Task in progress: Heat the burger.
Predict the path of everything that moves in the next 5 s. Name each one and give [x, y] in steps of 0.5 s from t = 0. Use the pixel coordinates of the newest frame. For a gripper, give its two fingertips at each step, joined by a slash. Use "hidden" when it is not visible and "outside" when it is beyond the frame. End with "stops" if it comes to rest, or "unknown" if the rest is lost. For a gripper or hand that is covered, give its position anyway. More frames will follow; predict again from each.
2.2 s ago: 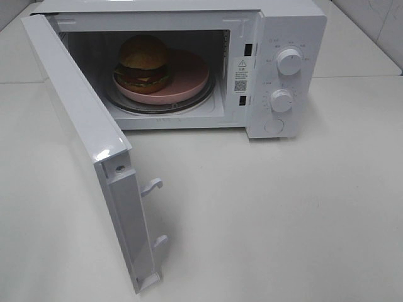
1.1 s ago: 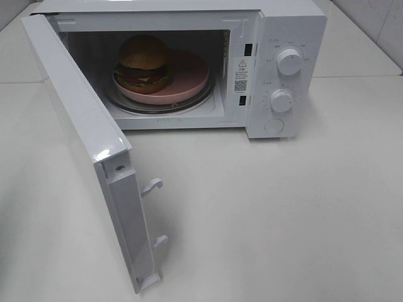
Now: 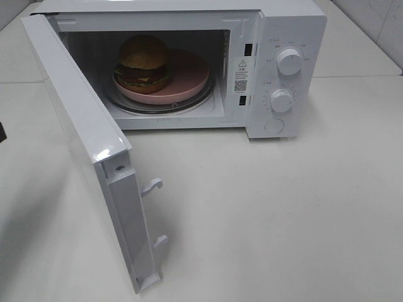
white microwave door: [88, 141] [88, 141] [139, 114] [152, 85] [152, 82] stops
left gripper: outside [46, 94]/[43, 86] [79, 86]/[76, 79] [106, 78]/[103, 71] [144, 81]/[142, 74] [188, 79]/[185, 74] [219, 69]/[215, 63] [261, 65]/[253, 59] [258, 111]/[249, 104] [216, 133]/[206, 123] [145, 135]/[134, 122]

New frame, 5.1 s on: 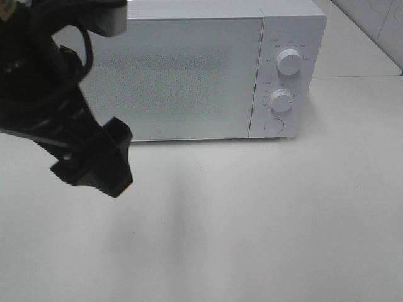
left gripper: [130, 135]/[118, 121] [5, 79]/[1, 70] outside outside outside outside outside outside outside outside outside

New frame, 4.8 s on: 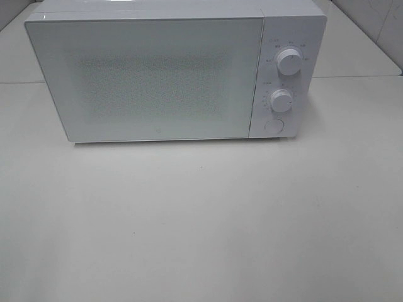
right gripper: outside outside outside outside [361, 67]/[365, 55] [326, 77]/[336, 66] [291, 87]/[307, 77] [302, 77]/[324, 71] [301, 86]/[334, 93] [276, 110]/[311, 112] [262, 105]/[299, 105]

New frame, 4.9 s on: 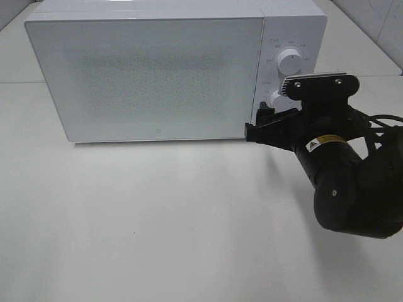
right gripper: [263, 106]/[299, 106] [259, 101]/[297, 101] [259, 101]/[297, 101] [259, 101]/[297, 101] [260, 101]/[297, 101] [266, 101]/[294, 101] [269, 100]/[292, 102] [272, 95]/[290, 106] [274, 92]/[288, 109] [276, 91]/[285, 110] [278, 90]/[283, 111]

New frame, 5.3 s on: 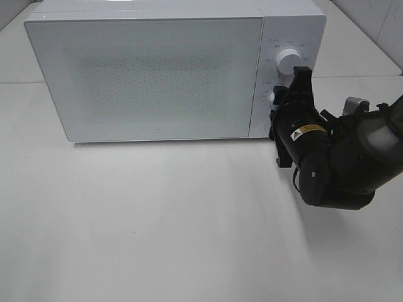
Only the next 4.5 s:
right gripper: [280, 90]/[281, 112] [278, 89]/[280, 114] [276, 88]/[277, 118] [270, 85]/[270, 124] [271, 83]/[273, 127] [277, 62]/[290, 106] [279, 82]/[301, 93] [296, 134]/[320, 106] [383, 163]/[399, 155] outside

